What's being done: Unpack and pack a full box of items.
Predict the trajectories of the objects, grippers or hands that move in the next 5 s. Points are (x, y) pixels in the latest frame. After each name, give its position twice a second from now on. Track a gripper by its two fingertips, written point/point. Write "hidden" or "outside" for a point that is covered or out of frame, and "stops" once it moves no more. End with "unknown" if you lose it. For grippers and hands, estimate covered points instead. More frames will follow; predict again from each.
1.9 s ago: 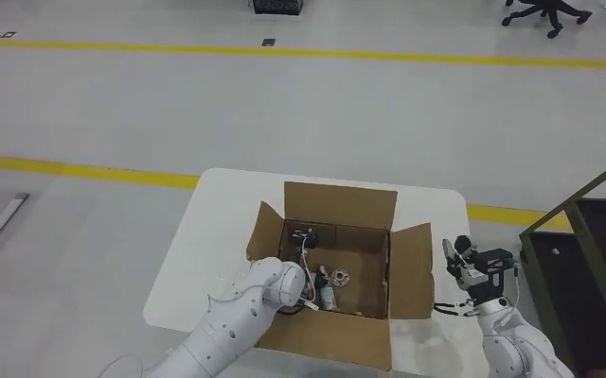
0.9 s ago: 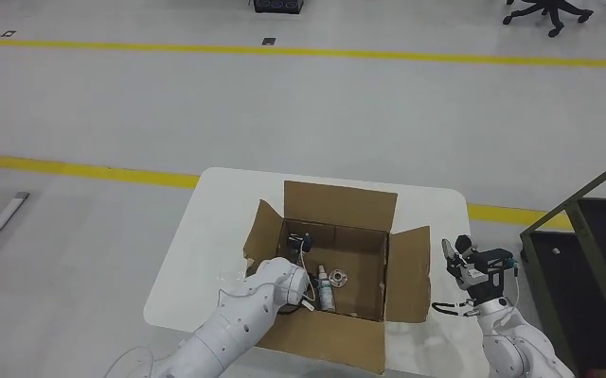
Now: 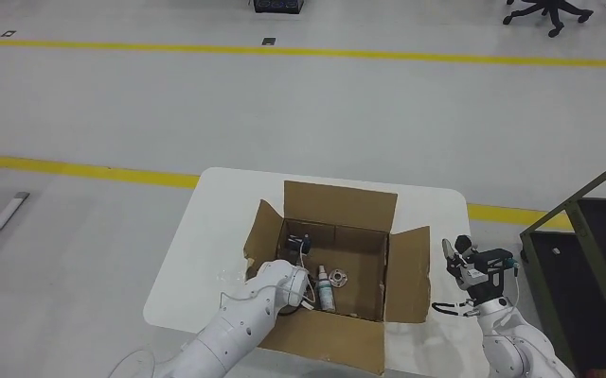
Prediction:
clear bottle with blue label: hidden hidden hidden hidden (314, 268) (313, 265) (302, 254) (291, 242) (273, 231) (265, 226) (249, 224)
robot's left gripper: (279, 273)/(320, 285) (281, 277)/(315, 287) (289, 278)/(310, 284) (296, 274)/(317, 280) (303, 269)/(326, 275) (302, 268)/(326, 274) (293, 256)/(319, 260) (279, 240)/(306, 244) (260, 229)/(287, 230) (253, 227)/(279, 227) (238, 222)/(264, 222)
robot's right gripper: (439, 242)/(460, 237) (438, 242)/(461, 237) (433, 244)/(470, 235) (440, 253)/(480, 235) (443, 251)/(482, 232) (443, 251)/(482, 232) (443, 251)/(482, 232) (443, 251)/(482, 232) (443, 251)/(482, 232) (446, 250)/(486, 235) (425, 263)/(439, 253)

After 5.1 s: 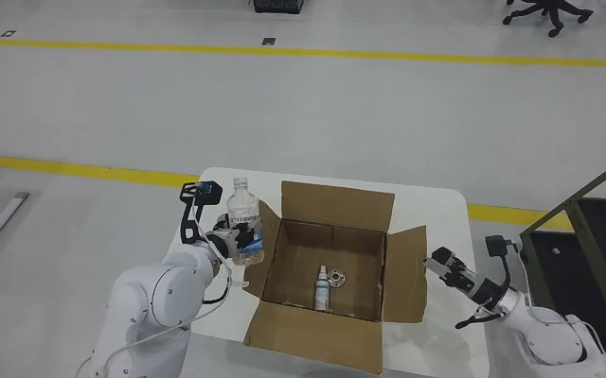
open cardboard box: (332, 274) (332, 274) (332, 275) (334, 275) (346, 273) (355, 272) (358, 272) (364, 271) stops
clear bottle with blue label: (245, 223) (238, 221) (230, 219) (216, 218) (198, 233) (208, 253) (212, 260) (219, 272) (227, 285) (227, 290) (224, 289)
small white spray bottle: (322, 289) (322, 289) (322, 289) (323, 289) (332, 288) (340, 287) (343, 287) (347, 286) (352, 286) stops
round metal flange: (335, 278) (335, 278) (335, 278) (337, 277) (346, 276) (355, 275) (358, 275) (362, 274) stops
robot's left gripper: (234, 223)/(260, 222) (231, 223)/(258, 222) (231, 223)/(258, 222) (206, 218)/(233, 215) (179, 231)/(207, 229) (198, 255)/(225, 255) (203, 262)/(229, 265) (214, 274)/(237, 281) (218, 284)/(239, 291) (218, 287)/(238, 293) (214, 288)/(235, 291)
robot's right gripper: (424, 264)/(434, 255) (415, 263)/(420, 260) (417, 261)/(417, 261) (419, 259)/(419, 258) (430, 253)/(431, 253) (441, 252)/(441, 252) (442, 249)/(442, 249) (453, 245)/(453, 245) stops

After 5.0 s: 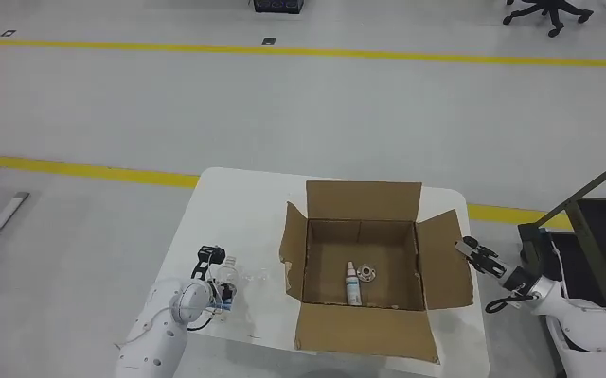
open cardboard box: (368, 269) (369, 269) (369, 269) (362, 271) (355, 271) (349, 271) (347, 271) (345, 271) (341, 272) stops
small white spray bottle: (353, 285) (353, 285) (353, 285) (347, 287) (340, 289) (333, 290) (333, 290) (334, 290) (330, 290) stops
round metal flange: (365, 273) (366, 273) (366, 273) (359, 274) (353, 275) (347, 276) (345, 276) (344, 276) stops
robot's left gripper: (214, 288)/(235, 291) (213, 293)/(233, 295) (200, 290)/(243, 296) (194, 265)/(240, 268) (200, 247)/(249, 250) (222, 228)/(275, 238) (241, 230)/(295, 251) (259, 228)/(310, 254) (295, 248)/(344, 277) (296, 251)/(345, 280) (313, 263)/(362, 282)
robot's right gripper: (454, 243)/(454, 243) (454, 244)/(454, 244) (452, 245)/(453, 245) (450, 247)/(451, 247) (444, 250)/(444, 250) (431, 251)/(431, 251) (433, 249)/(433, 249) (433, 247)/(433, 247) (427, 250)/(427, 250) (432, 252)/(432, 252) (426, 254)/(426, 255)

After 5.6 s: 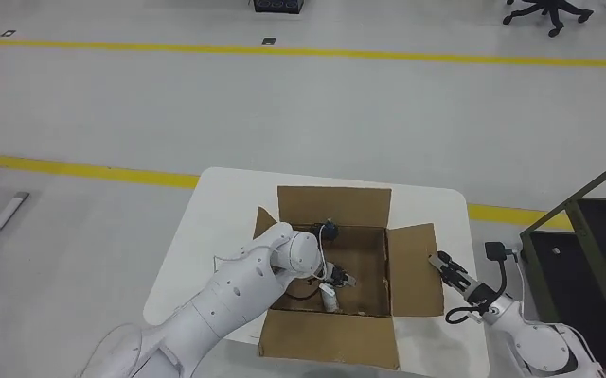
open cardboard box: (338, 274) (336, 274) (335, 274) (335, 274) (335, 274) (335, 274) (337, 273) (345, 271) (350, 269) stops
small white spray bottle: (328, 291) (327, 291) (325, 292) (324, 292) (323, 292) (322, 292) (322, 290) (337, 284) (344, 271) (328, 261) (326, 256)
robot's left gripper: (309, 274)/(357, 284) (309, 274)/(356, 284) (313, 289)/(359, 300) (302, 287)/(346, 298) (306, 283)/(333, 288) (303, 283)/(335, 289) (315, 286)/(330, 288) (332, 276)/(346, 279) (338, 261)/(353, 264) (321, 250)/(338, 255) (324, 250)/(340, 255)
robot's right gripper: (428, 256)/(428, 257) (427, 257)/(427, 257) (425, 257)/(425, 257) (426, 258)/(426, 258) (425, 257)/(425, 257) (425, 255)/(425, 255) (424, 253)/(425, 253) (433, 248)/(433, 248) (438, 247)/(438, 247) stops

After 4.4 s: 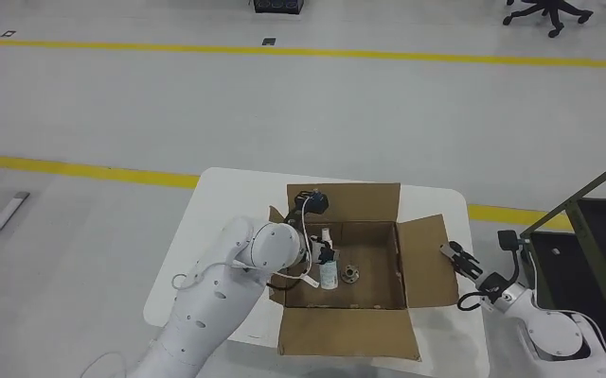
open cardboard box: (352, 268) (352, 268) (352, 268) (356, 267) (361, 266) (369, 264) stops
small white spray bottle: (328, 261) (328, 261) (320, 239) (274, 250) (247, 266) (249, 292) (251, 314) (250, 315) (250, 311) stops
round metal flange: (349, 274) (349, 274) (349, 274) (354, 273) (359, 272) (364, 270) stops
robot's left gripper: (322, 250)/(338, 255) (322, 250)/(338, 255) (314, 228)/(331, 233) (259, 223)/(276, 228) (230, 245)/(246, 249) (236, 286)/(252, 291) (246, 301)/(261, 307) (245, 304)/(259, 311) (249, 298)/(262, 306) (247, 297)/(260, 304) (238, 287)/(270, 304)
robot's right gripper: (440, 246)/(440, 246) (439, 246)/(439, 246) (439, 246)/(439, 246) (444, 242)/(444, 242) (450, 243)/(450, 243) (461, 240)/(461, 240) (462, 240)/(462, 240) (458, 242)/(458, 243) stops

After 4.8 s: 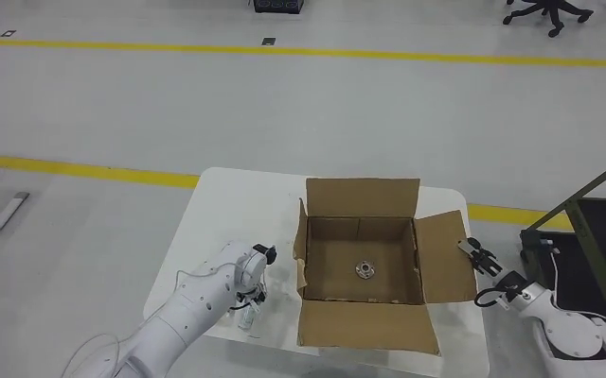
robot's left gripper: (244, 294)/(261, 304) (236, 275)/(276, 297) (241, 254)/(285, 279) (234, 239)/(282, 262) (225, 239)/(274, 260) stops
robot's right gripper: (458, 242)/(458, 242) (456, 240)/(456, 240) (461, 230)/(465, 235) (475, 223)/(490, 222) (405, 235)/(410, 232) (407, 234)/(407, 234) (390, 237)/(390, 237) (380, 242)/(380, 242) (378, 244)/(379, 244) (364, 257)/(364, 257) (361, 261)/(368, 255)

